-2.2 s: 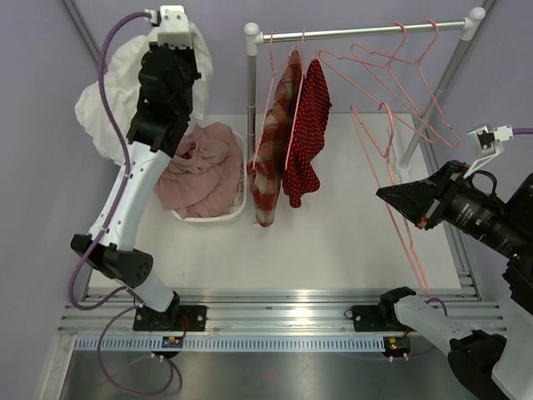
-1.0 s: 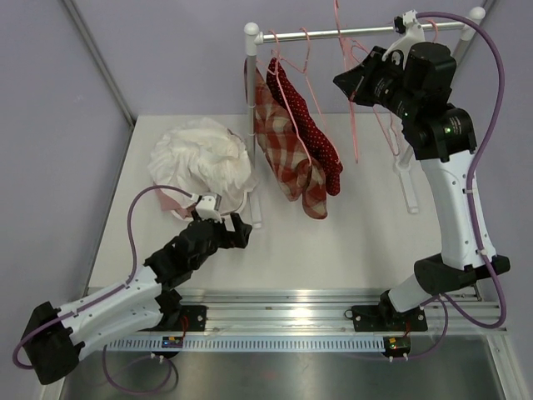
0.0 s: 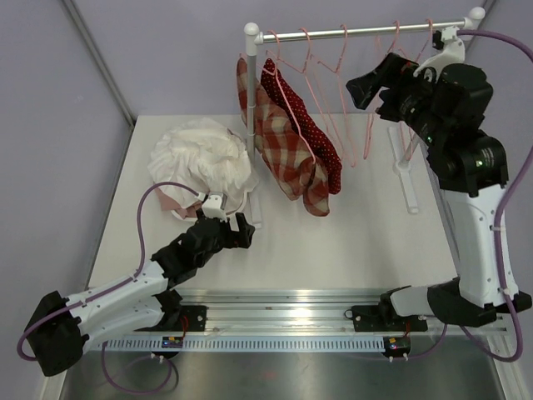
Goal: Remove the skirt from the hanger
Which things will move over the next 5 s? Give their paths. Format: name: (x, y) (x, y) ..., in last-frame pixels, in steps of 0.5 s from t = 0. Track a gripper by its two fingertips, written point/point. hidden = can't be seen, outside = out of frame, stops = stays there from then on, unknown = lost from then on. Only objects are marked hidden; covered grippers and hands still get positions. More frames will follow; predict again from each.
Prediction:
red polka-dot skirt: (301, 127) (303, 129) (304, 129) (309, 132) (315, 135) (325, 139) (330, 145) (330, 148) (338, 145) (310, 137) (248, 127)
red plaid skirt: (283, 138) (282, 141) (281, 140) (280, 137) (279, 138) (278, 137) (276, 138) (273, 141) stops
pink wire hanger: (304, 94) (303, 95) (305, 97) (309, 95) (318, 89) (331, 90) (335, 94) (334, 97) (336, 98) (330, 109) (323, 125)
robot's left gripper: (227, 224)/(253, 227) (228, 223)/(254, 227) (228, 223)/(255, 227) (229, 223)/(255, 226) (261, 147)/(294, 162) (291, 156)/(319, 179) (305, 156)/(332, 180) (317, 167)/(339, 193) (344, 174)/(346, 176) (319, 170)/(319, 170) (185, 57)/(185, 57)
robot's right gripper: (350, 83)/(381, 92) (323, 70)/(342, 74) (307, 98)/(319, 102) (309, 101)/(309, 101) (320, 90)/(320, 90) (339, 94)/(339, 94) (344, 102)/(344, 102) (342, 103)/(342, 103) (341, 103)/(341, 103) (345, 105)/(345, 105) (346, 128)/(346, 128)

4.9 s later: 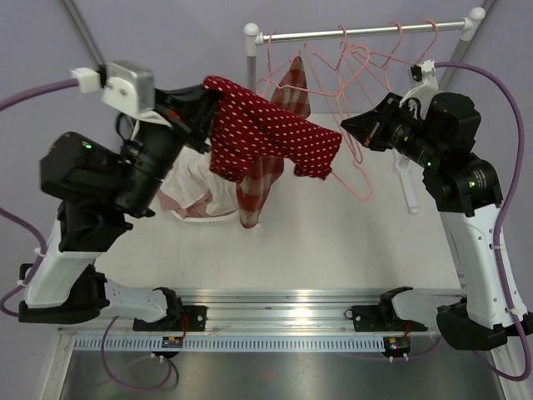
red polka-dot skirt: (272, 129) (237, 133) (222, 141) (207, 149) (202, 151) stops
red plaid skirt: (272, 142) (272, 142) (274, 141) (275, 140) (272, 142) (277, 139) (280, 137) (281, 143) (282, 130) (277, 134) (286, 135)
pink wire hanger: (336, 94) (335, 94) (333, 93) (332, 92) (342, 92) (351, 93) (347, 92) (358, 90) (354, 88) (366, 78) (359, 85)
pink wire hanger: (321, 121) (325, 113) (328, 96) (331, 80) (325, 86) (339, 93) (324, 145) (298, 155) stops
robot's left gripper: (220, 83)/(220, 83) (155, 37)/(155, 37) (171, 78)/(173, 77) (198, 172)/(225, 167) (220, 210)/(244, 209) (223, 210)/(247, 209) (224, 210)/(248, 209) stops
robot's right gripper: (346, 122)/(346, 122) (349, 124)/(349, 124) (358, 90)/(358, 90) (355, 81)/(355, 81) (333, 88)/(333, 88) (346, 87)/(369, 89) (348, 82)/(381, 86) (322, 155)/(347, 152) (320, 180)/(346, 180) (321, 169)/(343, 172) (318, 178)/(334, 180)

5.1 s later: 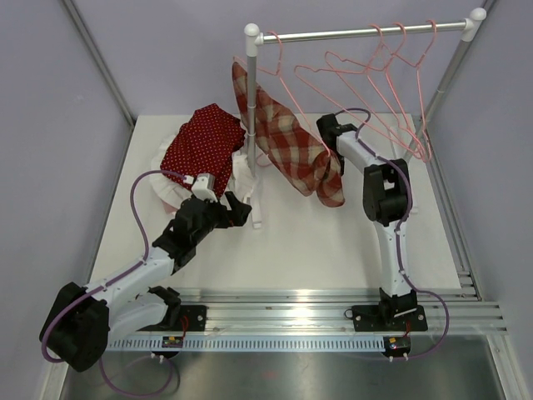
red plaid skirt: (288, 135) (277, 132) (285, 145) (279, 140) (276, 138) (277, 139) (275, 139) (277, 140) (281, 139) (282, 135) (282, 134)
pink wire hanger: (296, 155) (295, 155) (293, 162) (305, 188) (313, 205) (313, 212) (312, 234) (312, 262) stops
pink wire hanger: (282, 93) (274, 93) (279, 100) (275, 96) (272, 93) (273, 96) (273, 100) (275, 101) (278, 99) (278, 94) (277, 92)
robot's left gripper: (227, 207)/(250, 207) (226, 207)/(249, 207) (226, 208)/(248, 208) (253, 226)/(274, 233) (314, 226)/(340, 239) (307, 230)/(331, 241) (317, 283)/(338, 295) (276, 362)/(300, 385) (272, 287)/(294, 292) (303, 292)/(320, 297) (300, 304)/(317, 308)
robot's right gripper: (317, 179)/(332, 181) (320, 196)/(326, 196) (319, 216)/(319, 216) (331, 229)/(331, 229) (342, 230)/(362, 231) (356, 213)/(376, 215) (363, 208)/(382, 210) (379, 207)/(396, 210) (373, 206)/(391, 208) (372, 207)/(389, 209) (370, 209)/(387, 211)

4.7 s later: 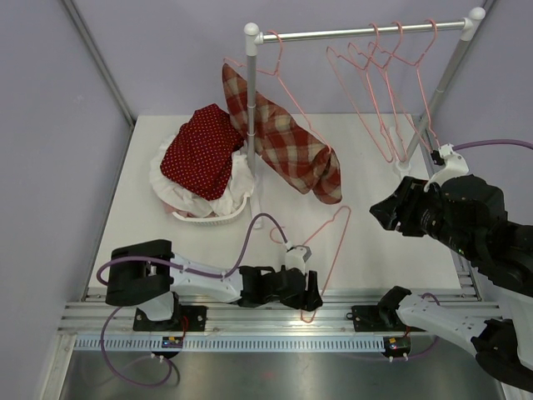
pink wire hanger: (360, 93) (359, 93) (358, 93) (358, 93) (358, 93) (357, 93) (356, 90) (355, 82) (354, 86) (359, 89) (364, 91)
pink wire hanger: (312, 262) (312, 262) (311, 262) (317, 254) (323, 254) (345, 224) (362, 175) (347, 154) (334, 151) (315, 136) (311, 124)
robot's left gripper: (305, 297)/(322, 302) (299, 300)/(316, 303) (315, 299)/(315, 299) (320, 298)/(320, 298) (320, 297)/(320, 297) (335, 285)/(335, 285) (317, 204)/(318, 204) (313, 206)/(313, 206) (310, 202)/(310, 202) (304, 197)/(305, 198) (283, 191)/(309, 208)
robot's right gripper: (372, 207)/(389, 209) (370, 210)/(387, 212) (369, 211)/(386, 213) (369, 211)/(386, 213) (373, 209)/(389, 211) (373, 200)/(390, 201) (365, 188)/(382, 188) (343, 198)/(359, 198) (337, 208)/(353, 207) (324, 174)/(337, 177) (310, 163)/(310, 163)

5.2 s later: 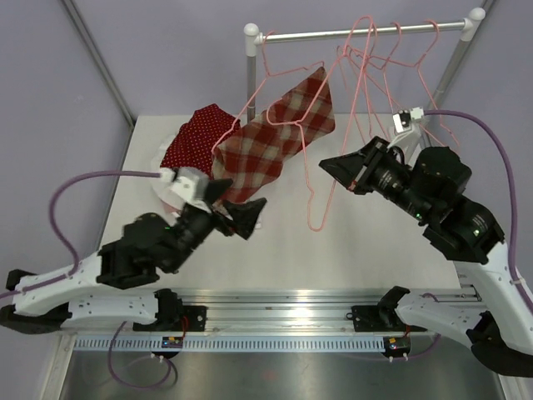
pink wire hanger: (364, 92) (363, 92) (361, 92) (357, 92) (354, 91) (353, 89) (354, 89) (355, 90) (360, 93) (363, 92) (361, 86)
pink wire hanger: (321, 123) (343, 96) (325, 96) (316, 95) (301, 105) (286, 125) (318, 116) (343, 98) (346, 95) (332, 94) (346, 83)
pink wire hanger: (268, 93) (271, 94) (271, 98) (273, 101) (275, 101) (277, 98) (275, 92) (276, 91) (277, 96) (277, 99) (274, 101)
robot's left gripper: (237, 183)/(269, 201) (289, 182)/(301, 201) (292, 182)/(292, 207) (314, 187)/(313, 205) (311, 191)/(311, 191) (256, 195)/(256, 195) (292, 184)/(292, 184) (302, 136)/(303, 136) (328, 142)/(329, 142) (323, 162)/(356, 170) (277, 151)/(311, 159)
robot's right gripper: (324, 162)/(324, 162) (341, 147)/(341, 147) (327, 150)/(327, 150) (314, 146)/(314, 146) (315, 154)/(315, 154) (382, 160)/(386, 152) (401, 169)/(411, 162) (406, 177)/(415, 170) (395, 179)/(407, 173) (393, 180)/(405, 174) (361, 154)/(380, 150)

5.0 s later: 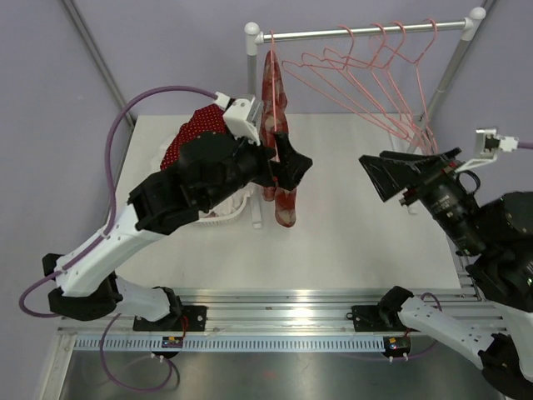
red plaid skirt: (278, 138) (272, 139) (269, 134) (281, 129) (305, 139) (298, 148) (290, 152) (268, 147) (238, 137) (211, 177) (217, 183)
pink wire hanger: (346, 83) (349, 83) (338, 93) (333, 95) (339, 96) (336, 96) (334, 95) (333, 95) (337, 94) (339, 88) (335, 82)
pink wire hanger: (274, 101) (272, 102) (263, 100) (283, 98) (299, 104) (302, 109) (315, 122) (331, 139) (350, 146) (349, 139) (323, 123)
robot's left gripper: (277, 151)/(310, 159) (218, 179)/(251, 183) (211, 197)/(243, 201) (227, 196)/(258, 205) (250, 181)/(280, 196) (281, 187)/(283, 188) (261, 169)/(261, 169) (180, 90)/(180, 90) (149, 58)/(149, 58) (182, 122)/(188, 121) (187, 147)/(215, 139)
robot's right gripper: (360, 153)/(380, 150) (267, 123)/(295, 122) (254, 117)/(254, 117) (267, 119)/(267, 119) (286, 120)/(286, 120) (280, 126)/(280, 126) (297, 135)/(297, 135) (317, 152)/(317, 152) (327, 160)/(327, 160) (324, 152)/(324, 152) (297, 138)/(297, 138)

